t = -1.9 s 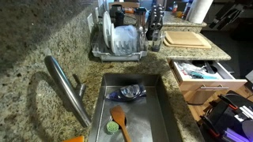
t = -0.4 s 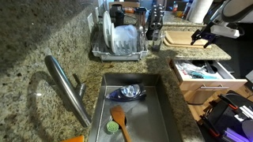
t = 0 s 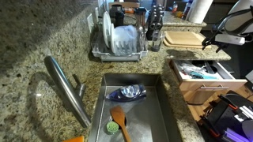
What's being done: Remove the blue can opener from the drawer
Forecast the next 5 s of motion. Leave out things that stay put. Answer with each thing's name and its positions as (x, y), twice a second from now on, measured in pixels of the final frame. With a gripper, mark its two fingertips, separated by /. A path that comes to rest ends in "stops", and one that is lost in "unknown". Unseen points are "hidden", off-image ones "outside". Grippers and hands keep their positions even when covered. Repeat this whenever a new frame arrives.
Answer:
gripper: (216, 52)/(203, 50) (223, 60)/(209, 58) (228, 65)/(213, 63) (225, 75)/(211, 71) (218, 76)/(205, 70) (210, 73)/(200, 66) (204, 69)/(197, 61) (205, 69)/(198, 61) (209, 72)/(202, 65) (210, 79)/(202, 72) (210, 79)/(201, 73)

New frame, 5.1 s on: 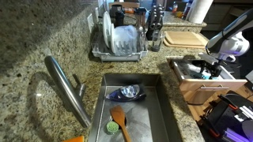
blue can opener: (202, 76) (202, 76) (202, 76) (202, 75) (202, 74) (202, 73) (202, 72) (202, 67) (206, 50) (209, 43) (193, 32)
gripper: (210, 79)/(201, 73) (205, 78)/(198, 71) (203, 77)/(197, 70) (198, 78)/(192, 71) (199, 77)/(195, 70) (199, 77)/(196, 70) (198, 76)/(196, 72) (198, 72)/(195, 68) (204, 51)/(201, 46) (208, 44)/(205, 39) (189, 36)/(187, 30)

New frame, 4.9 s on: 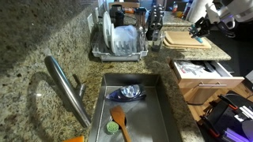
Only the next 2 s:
blue can opener: (195, 33) (182, 26) (191, 19) (195, 27) (198, 36)
gripper: (192, 38)/(191, 32) (178, 31)/(177, 25) (187, 22)/(188, 16) (190, 30)/(190, 24) (192, 38)/(191, 33)

